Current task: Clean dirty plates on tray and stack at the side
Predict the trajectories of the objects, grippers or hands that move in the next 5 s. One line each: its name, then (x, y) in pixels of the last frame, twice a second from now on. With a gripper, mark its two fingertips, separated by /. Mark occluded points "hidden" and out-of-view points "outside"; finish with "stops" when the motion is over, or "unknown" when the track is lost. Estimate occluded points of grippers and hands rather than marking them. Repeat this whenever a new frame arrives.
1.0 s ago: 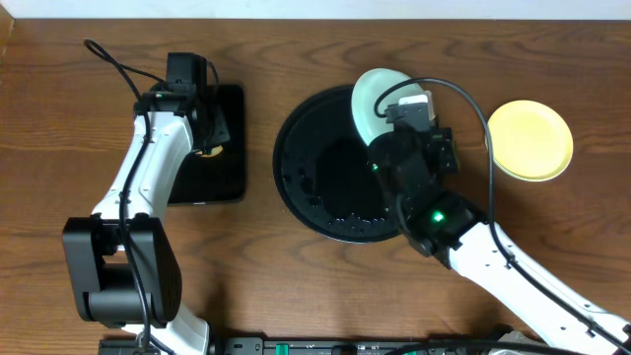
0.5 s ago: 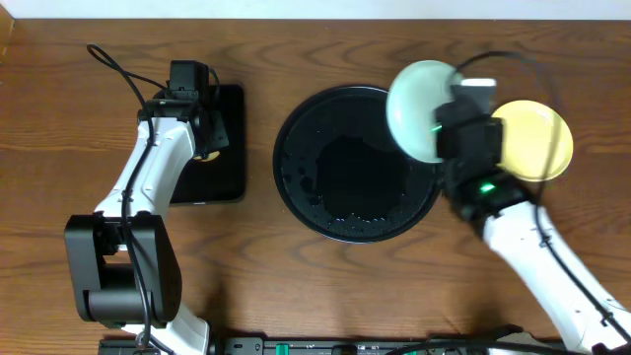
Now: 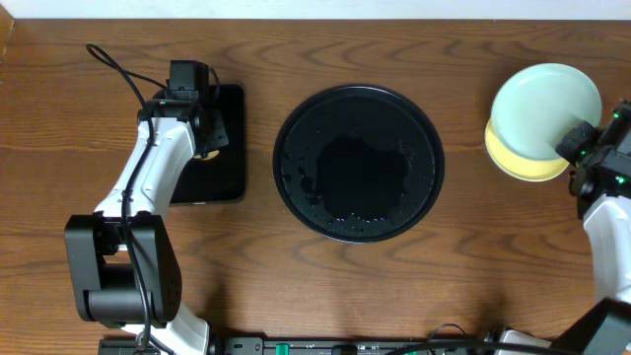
pale green plate: (546, 111) (545, 136) (547, 141) stops
robot's left gripper: (201, 141)/(204, 140) (201, 140)/(204, 140) (201, 141)/(204, 141) (187, 142)/(219, 138) (178, 114)/(219, 107) stops
robot's right gripper: (589, 138)/(589, 138) (574, 130)/(603, 156) (502, 128)/(534, 144) (454, 137)/(489, 143) (416, 147)/(458, 142) (416, 147)/(458, 142) (421, 151)/(465, 145) (483, 152)/(554, 138) (508, 195)/(586, 192) (470, 192)/(532, 187) (457, 204)/(513, 198)

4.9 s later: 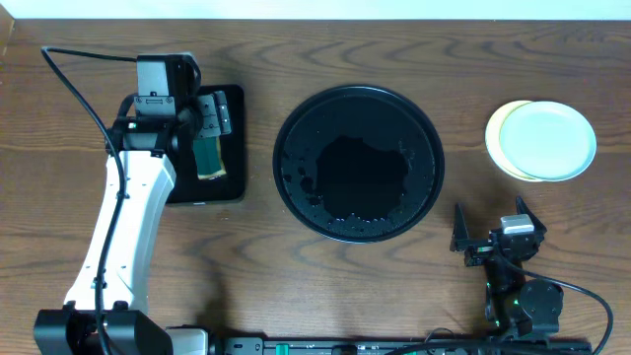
robot's left gripper: (179, 114)/(222, 108) (179, 114)/(222, 108) (179, 114)/(222, 108) (161, 125)/(209, 118) (157, 212)/(206, 207) (155, 203)/(204, 199) (169, 187)/(217, 190) (189, 202)/(230, 201) stops

